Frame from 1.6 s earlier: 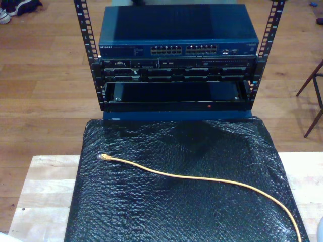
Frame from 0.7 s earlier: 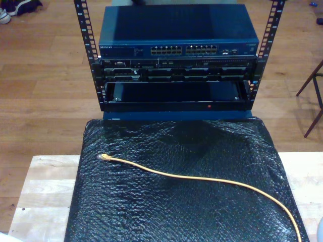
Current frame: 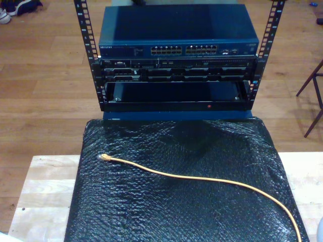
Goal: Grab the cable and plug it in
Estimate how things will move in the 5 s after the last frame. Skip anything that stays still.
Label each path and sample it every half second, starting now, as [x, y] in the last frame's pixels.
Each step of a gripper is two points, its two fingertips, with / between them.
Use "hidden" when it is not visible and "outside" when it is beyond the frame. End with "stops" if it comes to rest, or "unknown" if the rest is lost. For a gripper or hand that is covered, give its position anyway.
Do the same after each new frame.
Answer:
robot's left gripper: outside outside outside outside outside outside outside outside [4, 229]/outside [11, 226]/outside [14, 226]/outside
robot's right gripper: outside outside outside outside outside outside outside [312, 150]/[319, 119] [264, 138]/[272, 108] [216, 143]/[222, 115] [175, 150]/[180, 122]

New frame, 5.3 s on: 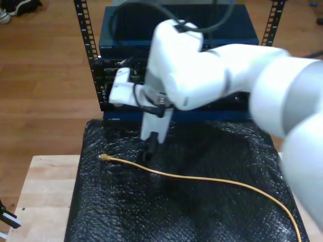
robot's left gripper: [14, 227]/outside [15, 223]/outside [21, 221]/outside stops
robot's right gripper: [152, 156]/[156, 128] [121, 160]/[127, 134] [116, 161]/[123, 137] [110, 165]/[115, 144] [110, 165]/[115, 148] [112, 162]/[116, 148] [115, 158]/[118, 147] [115, 152]/[118, 143] [123, 149]/[123, 148] [130, 140]/[130, 139] [138, 129]/[138, 128]

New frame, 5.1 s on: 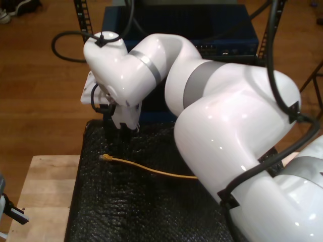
robot's right gripper: [139, 127]/[139, 126] [147, 126]/[149, 116] [172, 127]/[175, 110] [203, 129]/[205, 110] [213, 130]/[216, 107] [212, 134]/[214, 109] [194, 130]/[196, 104] [168, 124]/[171, 97] [139, 139]/[142, 114] [123, 154]/[126, 131] [113, 166]/[115, 146]

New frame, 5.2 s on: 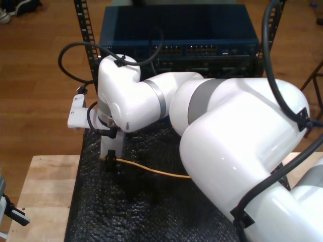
robot's right gripper: [113, 167]/[115, 148] [113, 176]/[115, 162] [112, 173]/[113, 165] [111, 161]/[111, 159] [115, 149]/[115, 148] [124, 137]/[125, 122] [130, 131]/[132, 112] [147, 126]/[149, 106] [171, 114]/[173, 93] [201, 115]/[202, 93] [216, 121]/[217, 99]

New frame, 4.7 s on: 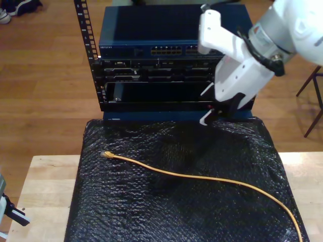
robot's right gripper: [208, 121]/[209, 98] [215, 119]/[217, 97] [201, 111]/[202, 88] [167, 119]/[169, 97] [132, 140]/[134, 119] [118, 152]/[121, 131] [118, 161]/[122, 141] [116, 162]/[120, 147] [114, 159]/[117, 148] [120, 155]/[122, 147] [119, 155]/[121, 148]

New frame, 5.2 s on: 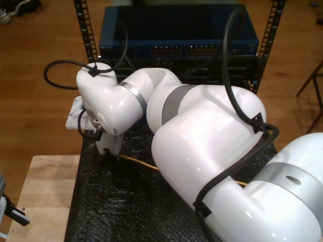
yellow ethernet cable: [211, 178] [211, 178] [211, 178] [210, 177] [210, 175] [224, 174] [243, 175] [253, 176] [263, 186] [265, 192] [263, 191]
robot's left gripper: [24, 224]/outside [24, 224]/outside [24, 224]/outside [24, 224]/outside [24, 224]/outside [42, 215]/outside [68, 185]/[59, 219] [111, 160]/[103, 191] [154, 148]/[148, 178] [180, 133]/[175, 164] [189, 133]/[184, 163]
robot's right gripper: [119, 155]/[121, 148] [119, 156]/[121, 150] [116, 154]/[118, 149] [116, 154]/[117, 150] [114, 145]/[115, 142] [128, 144]/[128, 141] [168, 140]/[168, 137] [191, 134]/[191, 129] [215, 146]/[214, 141] [215, 156]/[215, 151] [212, 154]/[211, 149]

